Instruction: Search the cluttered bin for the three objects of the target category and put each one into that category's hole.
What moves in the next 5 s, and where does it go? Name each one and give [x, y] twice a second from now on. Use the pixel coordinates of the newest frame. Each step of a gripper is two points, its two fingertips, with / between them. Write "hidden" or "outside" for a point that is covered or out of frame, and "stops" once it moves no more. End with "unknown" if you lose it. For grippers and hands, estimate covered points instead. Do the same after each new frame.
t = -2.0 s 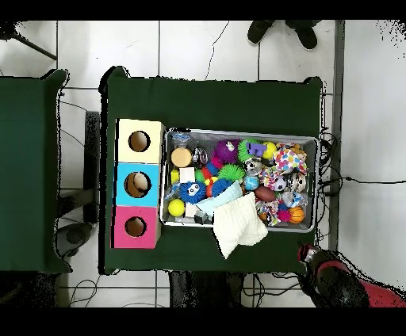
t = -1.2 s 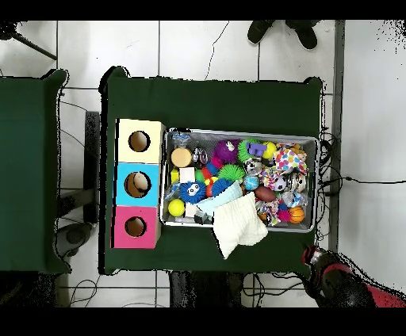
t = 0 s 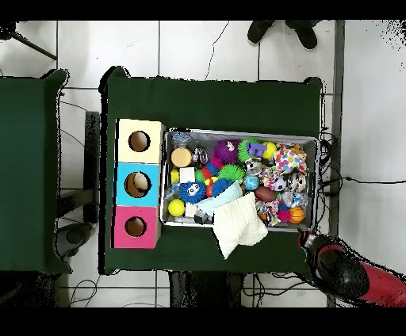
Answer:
gripper: [304, 230]/[316, 235] [304, 229]/[315, 234] [295, 225]/[307, 229] [293, 225]/[305, 230] [295, 230]/[308, 235] [291, 226]/[303, 231] [293, 223]/[306, 228] [286, 220]/[297, 227] [281, 222]/[290, 231] [273, 231]/[280, 242] [283, 242]/[290, 253]

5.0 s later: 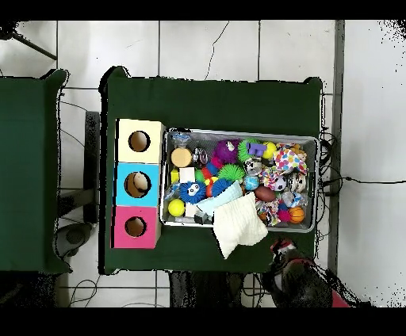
gripper: [283, 242]/[290, 253] [277, 250]/[286, 259] [274, 244]/[284, 251] [267, 241]/[279, 247] [261, 244]/[272, 249] [264, 251]/[275, 255] [268, 247]/[279, 251] [264, 242]/[276, 245] [268, 238]/[280, 240] [278, 236]/[291, 238] [278, 219]/[290, 219]

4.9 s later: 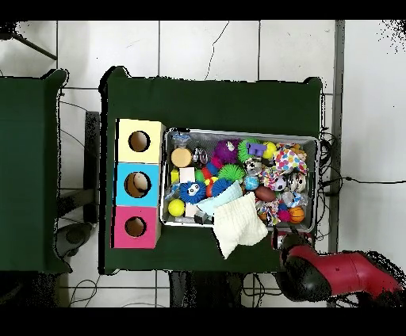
gripper: [279, 223]/[292, 223] [270, 208]/[283, 207] [271, 215]/[284, 215] [281, 222]/[293, 223] [287, 226]/[299, 226] [287, 222]/[300, 223] [286, 214]/[298, 216] [276, 210]/[287, 212] [274, 208]/[286, 210] [267, 203]/[278, 205] [255, 197]/[267, 199]

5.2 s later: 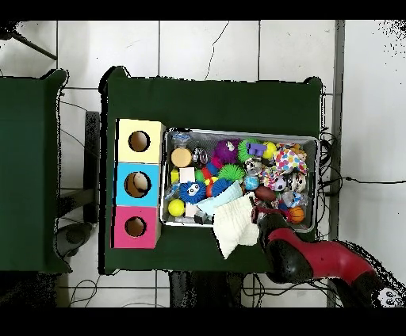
gripper: [257, 198]/[268, 199] [265, 203]/[277, 205] [268, 205]/[279, 208] [266, 205]/[277, 208] [265, 206]/[276, 208] [265, 206]/[276, 209] [265, 209]/[276, 211] [265, 217]/[276, 219] [267, 220]/[278, 222] [269, 221]/[275, 222] [273, 223]/[273, 223]

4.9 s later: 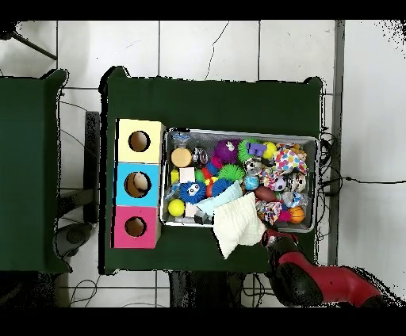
gripper: [272, 222]/[272, 222] [272, 223]/[272, 223] [272, 223]/[272, 223] [273, 222]/[273, 222] [275, 231]/[275, 231] [274, 246]/[274, 246] [267, 250]/[267, 250] [256, 257]/[256, 257] [252, 259]/[252, 259] [257, 258]/[257, 258] [258, 254]/[258, 254]

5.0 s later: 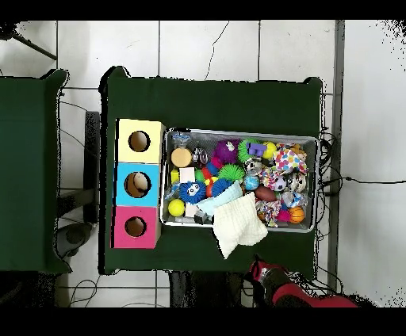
gripper: [258, 254]/[258, 254] [260, 252]/[260, 252] [260, 250]/[260, 250] [258, 250]/[258, 250] [255, 249]/[255, 249] [259, 250]/[259, 250] [264, 249]/[264, 249] [264, 249]/[264, 249] [269, 252]/[269, 252] [280, 258]/[280, 258] [276, 254]/[276, 254]

